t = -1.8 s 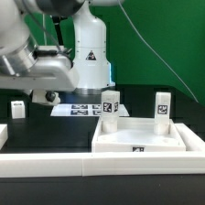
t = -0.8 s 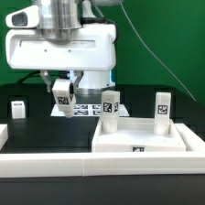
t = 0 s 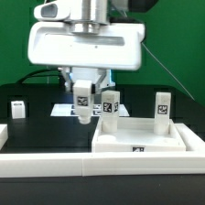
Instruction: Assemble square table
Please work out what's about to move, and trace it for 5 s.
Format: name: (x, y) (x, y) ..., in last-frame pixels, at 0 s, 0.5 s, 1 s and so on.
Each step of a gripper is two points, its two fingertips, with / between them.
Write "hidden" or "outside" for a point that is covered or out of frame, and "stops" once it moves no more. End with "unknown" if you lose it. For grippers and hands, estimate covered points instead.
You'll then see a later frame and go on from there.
white table leg: (84, 101) (101, 102) (140, 98) (146, 98) (164, 101) (167, 108) (169, 113) (171, 114) (176, 113) (174, 117) (171, 121)
gripper: (77, 92)/(93, 93) (93, 92)/(109, 93) (131, 89)/(148, 89) (136, 88)/(153, 88) (157, 92)/(174, 91) (158, 96)/(175, 96) (164, 102)/(181, 102) (166, 103)/(183, 103) (170, 101)/(187, 101) (167, 105)/(184, 105) (164, 111)/(181, 112)

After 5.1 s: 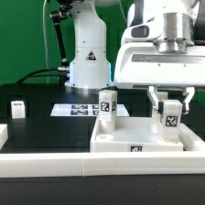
gripper: (164, 112)/(181, 112) (163, 112)/(184, 113) (155, 112)/(192, 113) (157, 106)/(195, 107) (149, 109)/(187, 110) (153, 109)/(190, 110) (146, 108)/(184, 108) (155, 109)/(194, 108) (157, 111)/(190, 111) (165, 111)/(182, 112) (166, 111)/(183, 112)

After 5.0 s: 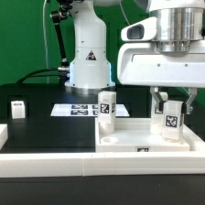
white table leg: (173, 122) (178, 122) (179, 123) (180, 123) (180, 123) (180, 123) (180, 123) (180, 123) (180, 123) (176, 123) (177, 123)
white square tabletop: (138, 138) (142, 139) (143, 138) (145, 138) (145, 138) (145, 138) (145, 138) (145, 138) (145, 138) (141, 138) (142, 138)
gripper: (166, 111)/(183, 112) (173, 111)/(185, 114) (176, 110)/(182, 114) (180, 111)/(180, 114) (174, 110)/(185, 118) (169, 111)/(194, 117) (163, 111)/(199, 115) (160, 112)/(199, 114) (162, 113)/(195, 113) (170, 113)/(187, 114) (171, 113)/(186, 115)

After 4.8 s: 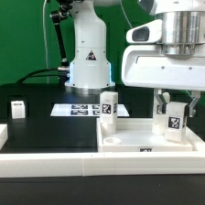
white table leg: (176, 123) (179, 124) (181, 124) (181, 124) (181, 125) (181, 125) (181, 125) (181, 125) (181, 125) (179, 125) (179, 125)
white square tabletop: (141, 138) (144, 138) (145, 139) (145, 139) (145, 139) (145, 139) (145, 139) (145, 139) (145, 139) (144, 139) (143, 139)
gripper: (170, 113)/(187, 114) (175, 114)/(187, 116) (179, 114)/(185, 116) (183, 114)/(184, 117) (184, 114)/(183, 119) (175, 113)/(189, 120) (171, 111)/(201, 117) (166, 112)/(203, 115) (163, 112)/(201, 115) (169, 113)/(192, 114) (172, 113)/(189, 115)

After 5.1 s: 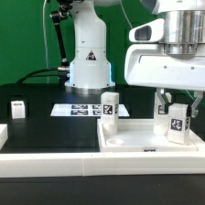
gripper: (172, 113)/(189, 115) (175, 113)/(188, 116) (180, 113)/(186, 116) (184, 113)/(184, 117) (183, 112)/(184, 118) (173, 109)/(190, 118) (168, 110)/(196, 118) (164, 111)/(200, 117) (172, 113)/(190, 115) (173, 113)/(188, 115) (176, 113)/(185, 116)

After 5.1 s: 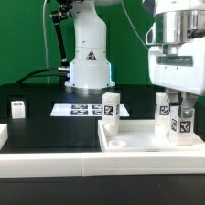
white table leg: (182, 126) (183, 126) (183, 127) (183, 127) (183, 127) (183, 127) (183, 127) (182, 127) (180, 127) (178, 127) (177, 127)
gripper: (178, 113)/(185, 116) (182, 113)/(183, 116) (184, 113)/(183, 116) (184, 112)/(183, 117) (176, 111)/(193, 118) (168, 109)/(198, 117) (162, 113)/(200, 118) (159, 114)/(199, 117) (168, 114)/(187, 116) (169, 114)/(186, 116) (172, 114)/(183, 116)

